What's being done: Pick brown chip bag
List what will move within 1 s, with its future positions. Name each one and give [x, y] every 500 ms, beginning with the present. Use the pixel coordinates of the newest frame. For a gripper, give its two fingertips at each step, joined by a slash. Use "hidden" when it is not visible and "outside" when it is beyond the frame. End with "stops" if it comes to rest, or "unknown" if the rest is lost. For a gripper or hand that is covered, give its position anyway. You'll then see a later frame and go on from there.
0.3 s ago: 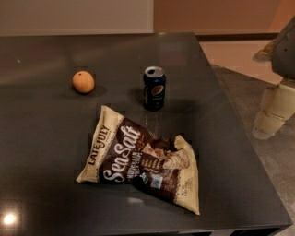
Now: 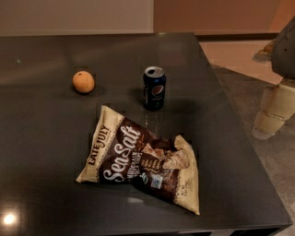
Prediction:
robot gripper: [260, 135]/[256, 58] [248, 133]/[241, 60] [227, 134]/[215, 67]

